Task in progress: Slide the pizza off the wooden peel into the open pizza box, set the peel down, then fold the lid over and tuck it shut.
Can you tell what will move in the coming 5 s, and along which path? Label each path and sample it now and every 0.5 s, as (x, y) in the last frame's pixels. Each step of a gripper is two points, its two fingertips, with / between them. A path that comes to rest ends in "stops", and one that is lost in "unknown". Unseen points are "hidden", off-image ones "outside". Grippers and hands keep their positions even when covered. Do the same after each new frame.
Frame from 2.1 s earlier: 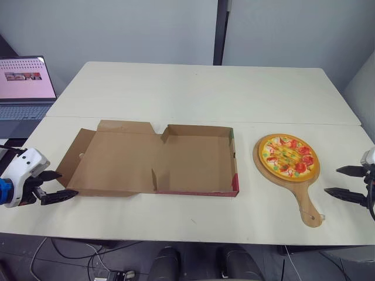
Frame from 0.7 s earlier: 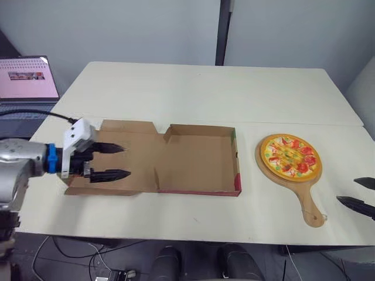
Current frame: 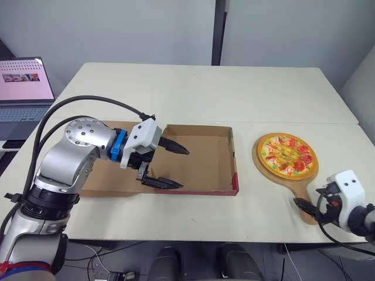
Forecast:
toy pizza: (287, 156) (285, 156) (277, 150) (257, 143) (238, 135) (219, 127) (221, 121) (219, 120) (214, 125) (205, 140) (196, 156)
wooden pizza peel: (289, 170) (287, 170) (279, 164) (262, 153) (245, 142) (227, 131) (229, 126) (228, 124) (236, 126) (259, 134) (282, 143)
left gripper: (190, 153)/(184, 186) (192, 156)/(185, 190) (188, 153)/(183, 186) (174, 148)/(172, 179) (160, 143)/(161, 173) (145, 138)/(151, 166) (148, 139)/(153, 167) (149, 140)/(154, 168) (157, 138)/(161, 166) (175, 132)/(178, 161) (193, 126)/(195, 156)
right gripper: (316, 190)/(294, 199) (305, 184)/(285, 193) (294, 186)/(287, 188) (283, 170)/(277, 174) (272, 154)/(267, 161) (261, 138)/(257, 148) (262, 132)/(258, 141) (261, 130)/(257, 140) (267, 134)/(262, 142) (285, 148)/(280, 154) (303, 162)/(297, 166)

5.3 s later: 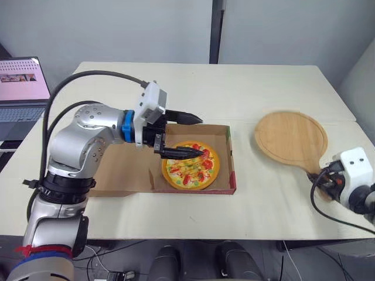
toy pizza: (191, 166) (191, 166) (191, 166) (191, 166) (191, 166) (191, 166) (191, 166) (189, 166) (183, 168) (173, 171) (163, 171)
wooden pizza peel: (295, 148) (297, 159) (298, 167) stops
cardboard pizza box: (149, 159) (149, 159) (149, 159) (149, 159) (149, 159) (149, 159) (149, 159) (143, 157) (137, 151) (134, 141) (138, 130)
left gripper: (203, 122)/(205, 153) (204, 125)/(207, 155) (195, 128)/(200, 155) (126, 148)/(142, 158) (92, 181)/(100, 180) (85, 180)/(86, 197) (88, 184)/(88, 190) (83, 183)/(84, 185) (76, 169)/(77, 172) (70, 142)/(71, 144) (81, 116)/(81, 119)
right gripper: (313, 170)/(307, 173) (325, 168)/(308, 175) (317, 153)/(294, 167) (241, 122)/(232, 149) (205, 124)/(205, 153) (205, 125)/(206, 155) (206, 124)/(208, 154) (220, 114)/(216, 136) (228, 116)/(222, 129) (225, 138)/(222, 144) (220, 149)/(218, 152)

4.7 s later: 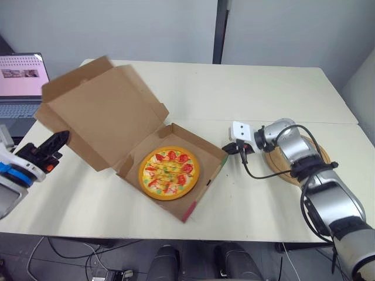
toy pizza: (169, 173) (163, 170) (162, 166) (164, 163) (178, 159) (191, 156) (202, 153) (203, 153) (204, 154) (203, 154) (199, 153)
cardboard pizza box: (132, 137) (141, 129) (146, 128) (155, 127) (173, 123) (192, 120) (207, 118) (210, 120) (214, 123) (213, 125) (209, 129)
left gripper: (68, 131)/(69, 133) (84, 115)/(84, 117) (92, 112)/(92, 114) (103, 108)/(103, 110) (125, 102)/(125, 105) (147, 97)/(147, 99) (165, 93)/(165, 95) (169, 94)/(169, 96) (173, 95)/(173, 97) (173, 97)/(173, 99) (170, 99)/(170, 101)
right gripper: (223, 147)/(222, 149) (216, 136)/(212, 140) (205, 105)/(196, 111) (199, 79)/(188, 88) (215, 78)/(207, 84) (231, 76)/(227, 81) (247, 80)/(245, 83) (261, 106)/(257, 110) (274, 132)/(270, 137) (270, 149)/(266, 152) (254, 158)/(252, 161)

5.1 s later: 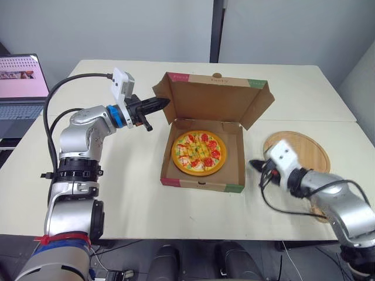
cardboard pizza box: (209, 129) (208, 129) (207, 129) (207, 134) (206, 140) (204, 148) (201, 157) (202, 157) (203, 157) (204, 158) (206, 159)
left gripper: (170, 100)/(170, 101) (168, 100)/(168, 101) (168, 98)/(168, 100) (170, 106)/(170, 107) (169, 113)/(169, 115) (166, 124)/(166, 126) (161, 139)/(162, 142) (162, 142)/(163, 144) (164, 142)/(166, 144) (160, 143)/(164, 147) (136, 122)/(143, 127)
right gripper: (251, 160)/(249, 162) (270, 103)/(253, 111) (255, 104)/(253, 105) (251, 106)/(250, 108) (249, 112)/(247, 114) (246, 131)/(245, 133) (244, 160)/(242, 162) (242, 166)/(239, 169) (260, 143)/(257, 146) (250, 141)/(249, 143) (240, 146)/(238, 148)

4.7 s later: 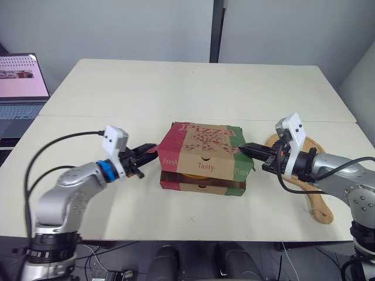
left gripper: (157, 145)/(162, 149) (122, 107)/(131, 112) (199, 142)/(200, 144) (202, 145)/(203, 146) (203, 146)/(204, 148) (202, 152)/(202, 153) (201, 151)/(201, 153) (201, 152)/(201, 154) (200, 155)/(200, 156) (198, 159)/(198, 161) (196, 160)/(196, 161)
right gripper: (240, 145)/(238, 148) (240, 147)/(238, 149) (264, 150)/(262, 152) (250, 162)/(250, 164) (251, 169)/(251, 170) (247, 167)/(247, 169) (251, 168)/(250, 174) (248, 158)/(241, 179) (240, 157)/(233, 178) (244, 161)/(237, 181) (259, 163)/(251, 177)

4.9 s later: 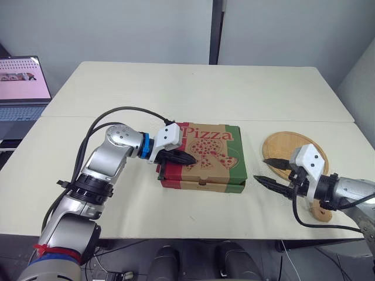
left gripper: (196, 160)/(196, 162) (195, 159)/(195, 160) (195, 159)/(195, 160) (194, 159)/(194, 160) (193, 158)/(193, 160) (192, 158)/(192, 160) (183, 159)/(183, 161) (175, 160)/(175, 161) (169, 157)/(169, 159) (173, 153)/(173, 155) (166, 154)/(166, 155)
right gripper: (262, 160)/(253, 176) (244, 176)/(243, 178) (250, 179)/(250, 181) (242, 172)/(241, 174) (232, 170)/(232, 172) (222, 170)/(221, 172) (222, 171)/(222, 173) (223, 173)/(222, 174) (223, 174)/(222, 176) (223, 176)/(223, 178) (235, 165)/(235, 167)

